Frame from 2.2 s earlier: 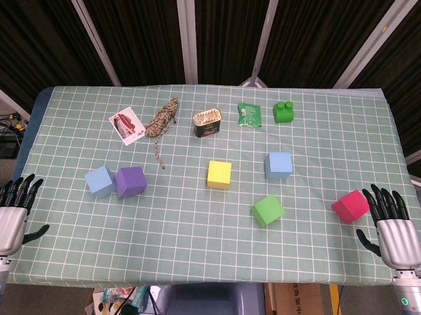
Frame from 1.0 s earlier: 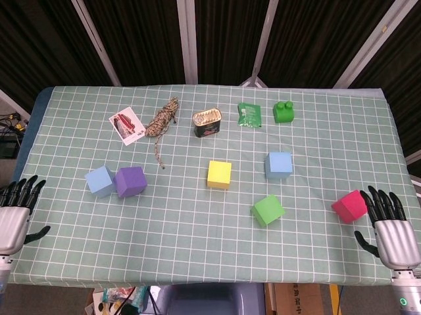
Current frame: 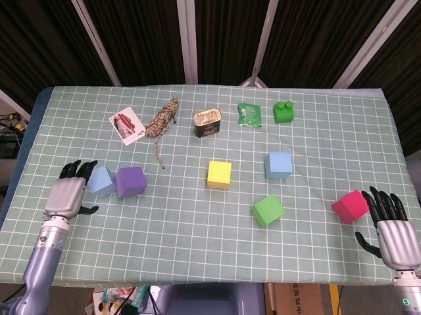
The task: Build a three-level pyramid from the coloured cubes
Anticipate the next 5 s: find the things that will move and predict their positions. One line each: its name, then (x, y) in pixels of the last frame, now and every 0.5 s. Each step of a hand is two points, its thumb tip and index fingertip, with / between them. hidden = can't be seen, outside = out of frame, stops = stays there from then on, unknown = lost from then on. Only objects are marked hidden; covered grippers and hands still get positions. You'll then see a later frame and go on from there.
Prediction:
purple cube: (130, 182) (130, 182) (130, 183) (133, 183) (138, 184) (157, 179) (172, 173) (185, 171) (193, 172) (197, 172) (200, 173)
left robot hand: (98, 207)/(97, 161) (122, 201)/(122, 159) (131, 198)/(130, 158) (136, 197)/(135, 158) (141, 196)/(140, 157) (158, 191)/(158, 152) (173, 184)/(173, 147) (186, 181)/(188, 145) (195, 182)/(196, 146) (198, 182)/(199, 146) (201, 182)/(202, 147)

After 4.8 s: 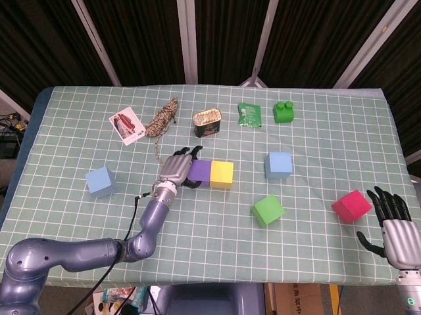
left robot hand: (201, 182)/(202, 147) (202, 182)/(203, 146) (197, 187)/(199, 146) (186, 185)/(189, 144) (166, 188)/(171, 153) (163, 194)/(169, 161) (169, 198)/(177, 165) (174, 200)/(182, 168) (177, 201)/(186, 169) (180, 202)/(189, 170) (181, 203)/(189, 170)

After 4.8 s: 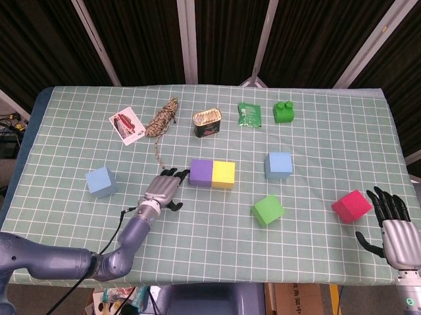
left robot hand: (182, 203)/(190, 171) (179, 202)/(188, 169) (166, 195)/(173, 154) (117, 196)/(118, 149) (91, 200)/(86, 149) (87, 200)/(82, 150) (88, 200)/(81, 149) (86, 199)/(78, 148) stops
right robot hand: (357, 232)/(367, 191) (357, 232)/(367, 191) (357, 233)/(367, 191) (356, 232)/(367, 190) (338, 232)/(339, 187) (313, 233)/(302, 191) (291, 232)/(269, 195) (279, 229)/(257, 194) (276, 228)/(254, 194) (274, 227)/(257, 191) (270, 221)/(262, 184)

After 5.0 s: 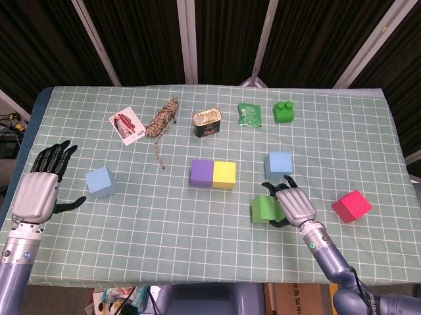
green cube: (268, 209) (272, 200) (272, 200) (272, 201) (271, 202) (266, 198) (266, 189) (266, 183) (263, 180) (258, 180) (254, 180)
right robot hand: (270, 221)/(262, 184) (272, 213)/(269, 175) (275, 216)/(271, 176) (273, 219)/(266, 178) (273, 216)/(264, 180) (269, 210)/(260, 176) (268, 201)/(261, 168) (267, 195)/(261, 162) (264, 191)/(258, 159) (260, 191)/(253, 159) (257, 190)/(249, 159)

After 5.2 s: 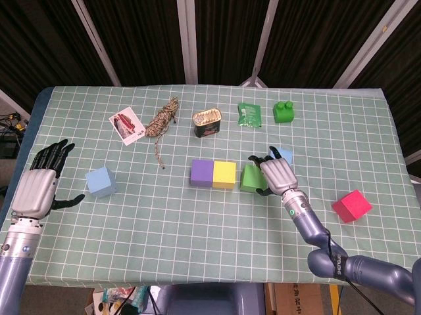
green cube: (254, 179) (253, 179) (251, 177) (249, 177) (247, 177) (245, 177) stops
right robot hand: (257, 190)/(249, 158) (255, 190)/(247, 158) (253, 188)/(245, 157) (251, 188)/(243, 156) (249, 188)/(240, 157) (247, 187)/(239, 156) (246, 187)/(237, 156) (246, 187)/(237, 154) (246, 188)/(236, 153) (250, 192)/(238, 155) (273, 198)/(266, 158)

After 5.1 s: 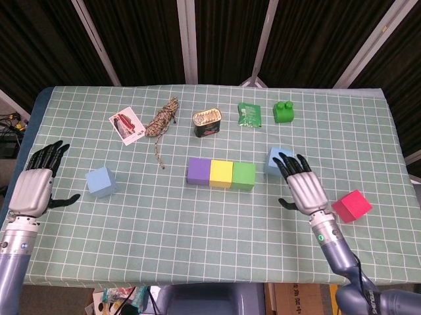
light blue cube: (279, 161) (279, 161) (279, 161) (279, 161) (279, 161) (280, 159) (281, 159) (280, 160) (279, 161) (275, 163) (264, 169)
right robot hand: (279, 199)/(273, 158) (299, 200)/(296, 159) (291, 186)/(286, 145) (279, 178)/(276, 139) (280, 173)/(278, 135) (284, 168)/(284, 131) (281, 171)/(280, 133) (278, 171)/(276, 134) (277, 172)/(276, 133) (273, 176)/(272, 135) (262, 182)/(262, 140)

